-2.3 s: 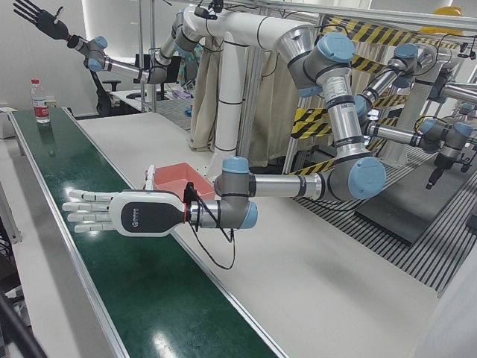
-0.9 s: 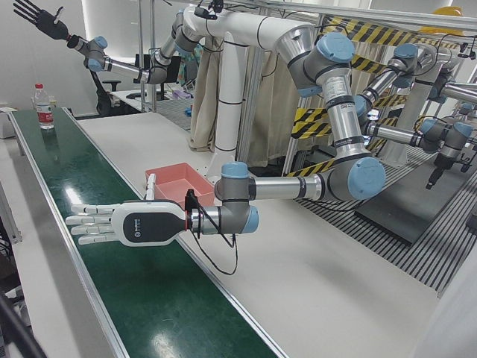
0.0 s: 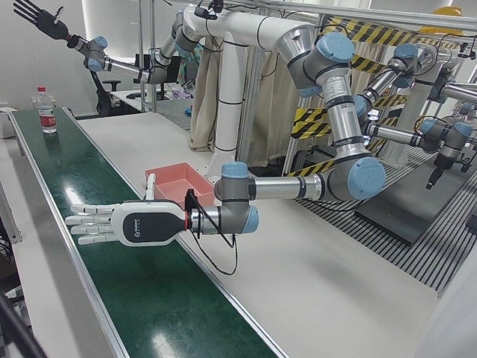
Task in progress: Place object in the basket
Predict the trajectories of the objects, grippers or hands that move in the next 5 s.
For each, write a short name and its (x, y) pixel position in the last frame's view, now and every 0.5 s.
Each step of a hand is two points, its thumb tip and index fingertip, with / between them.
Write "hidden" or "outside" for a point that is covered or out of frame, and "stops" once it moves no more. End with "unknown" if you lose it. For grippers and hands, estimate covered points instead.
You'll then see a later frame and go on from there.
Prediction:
clear water bottle with red cap: (46, 111) (48, 113) (49, 115) (51, 117) (53, 119) (54, 121) (56, 124) (57, 126) (59, 129) (61, 132) (63, 134)

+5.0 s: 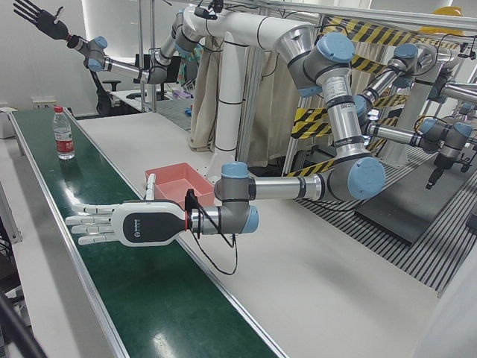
clear water bottle with red cap: (63, 134) (65, 137) (67, 140) (69, 143) (71, 146) (73, 149) (76, 153) (78, 156) (81, 159) (84, 163) (86, 166)
right robot hand (white): (152, 175)/(72, 208) (152, 175)/(72, 208) (151, 175)/(72, 207) (151, 174)/(72, 207) (151, 174)/(72, 207) (151, 174)/(72, 207) (151, 174)/(72, 207) (151, 173)/(70, 205) (147, 170)/(69, 199) (143, 167)/(69, 191) (139, 163)/(68, 183)

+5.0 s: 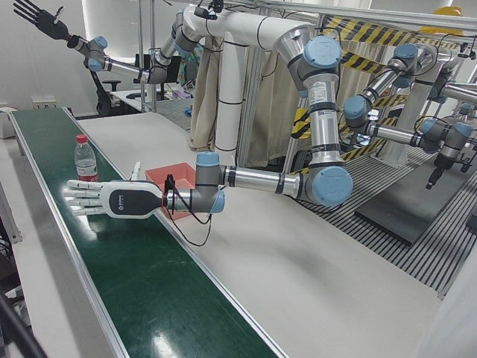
clear water bottle with red cap: (86, 166) (90, 171) (92, 175) (95, 179) (98, 183) (102, 186) (106, 181) (111, 165) (135, 141) (149, 135) (159, 137)
right robot hand (white): (139, 163)/(68, 183) (136, 164)/(65, 183) (133, 164)/(62, 183) (129, 162)/(58, 182) (123, 163)/(59, 180) (111, 169)/(67, 177) (106, 167)/(75, 168) (111, 151)/(80, 151) (136, 128)/(111, 126) (152, 122)/(128, 121) (163, 123)/(138, 124)

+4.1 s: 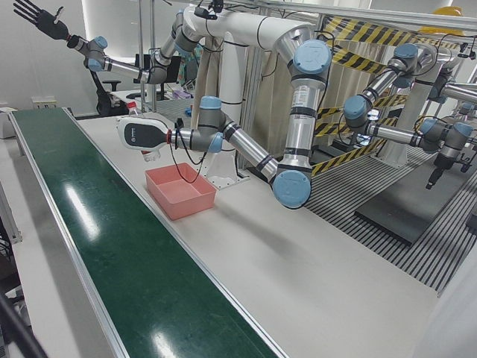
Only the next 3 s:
clear water bottle with red cap: (142, 133) (152, 135) (162, 137) (172, 140) (176, 161) (180, 182) (183, 195)
right robot hand (white): (144, 121)/(121, 119) (155, 122)/(131, 122) (166, 124)/(141, 125) (176, 125)/(150, 127) (179, 117)/(148, 123) (183, 109)/(146, 118) (185, 104)/(145, 116)

